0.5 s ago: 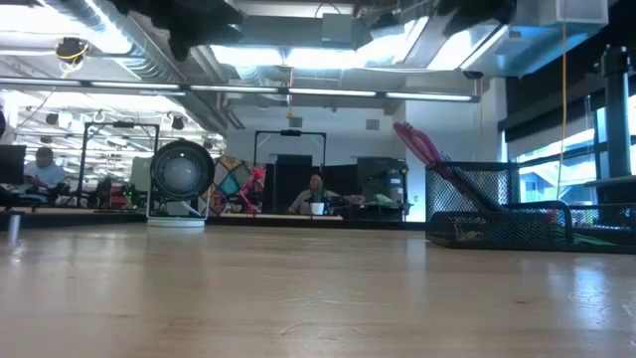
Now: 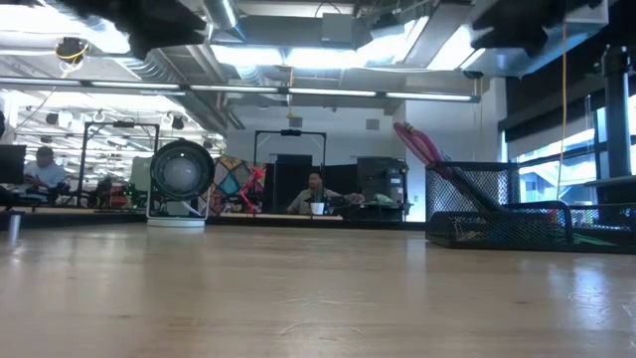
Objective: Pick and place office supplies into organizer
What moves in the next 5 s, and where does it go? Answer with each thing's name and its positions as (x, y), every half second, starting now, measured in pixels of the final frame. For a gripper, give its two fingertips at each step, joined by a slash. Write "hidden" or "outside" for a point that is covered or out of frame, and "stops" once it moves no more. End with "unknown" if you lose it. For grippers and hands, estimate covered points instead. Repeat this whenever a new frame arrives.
robot's left gripper: (207, 39)/(208, 27) (177, 40)/(177, 28) (171, 74)/(171, 63) (173, 93)/(173, 85) stops
robot's right gripper: (467, 24)/(467, 42) (522, 26)/(516, 47) (529, 31)/(522, 52) (509, 59)/(504, 77) (498, 74)/(494, 89) (500, 85)/(492, 100) stops

